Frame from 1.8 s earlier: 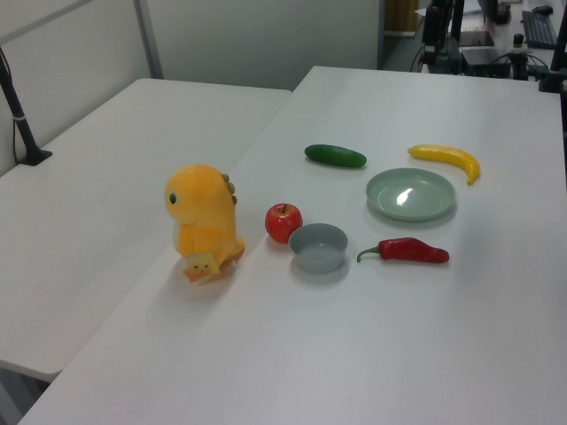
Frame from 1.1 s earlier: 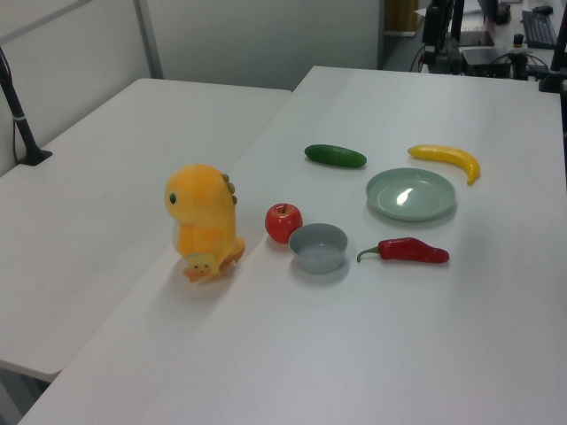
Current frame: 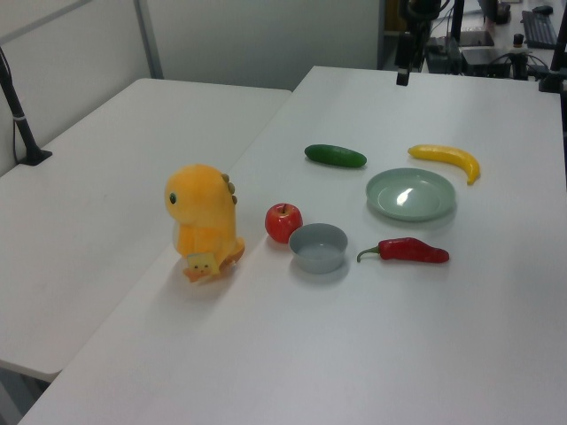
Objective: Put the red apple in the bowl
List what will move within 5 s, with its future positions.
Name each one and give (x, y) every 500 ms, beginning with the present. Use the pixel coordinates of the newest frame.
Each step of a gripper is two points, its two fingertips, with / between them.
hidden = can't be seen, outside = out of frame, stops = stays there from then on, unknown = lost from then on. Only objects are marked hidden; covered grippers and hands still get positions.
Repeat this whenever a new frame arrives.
red apple: (283, 223) (283, 223) (283, 223) (283, 223) (283, 223) (283, 223) (284, 223) (284, 222) (283, 222) (283, 190) (309, 154)
gripper: (414, 68)/(402, 84) (377, 89)/(363, 106) (344, 111)/(327, 127) (316, 139)/(297, 155) (300, 170)/(282, 186) (294, 189)/(277, 206) (291, 200)/(274, 219) (289, 209)/(277, 228) (288, 211)/(276, 229) (284, 184)/(270, 201) (313, 129)/(297, 143)

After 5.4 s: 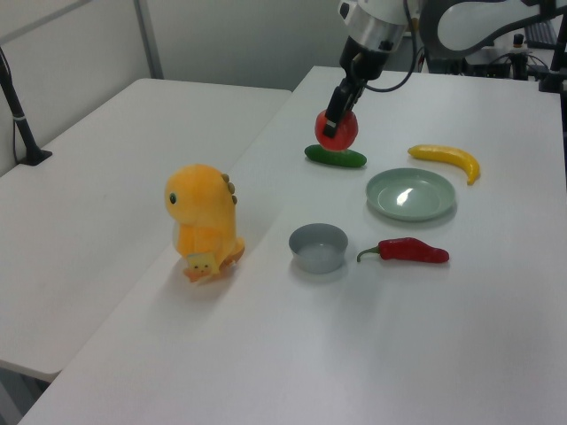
red apple: (337, 129) (346, 167) (336, 199) (326, 223) (322, 235) (322, 241) stops
gripper: (340, 119)/(327, 133) (353, 155)/(343, 173) (338, 188)/(329, 206) (327, 211)/(319, 229) (323, 224)/(316, 244) (325, 222)/(317, 245) (322, 213)/(313, 236) (341, 147)/(330, 169) (408, 83)/(394, 105) (434, 70)/(416, 87) (426, 82)/(418, 99)

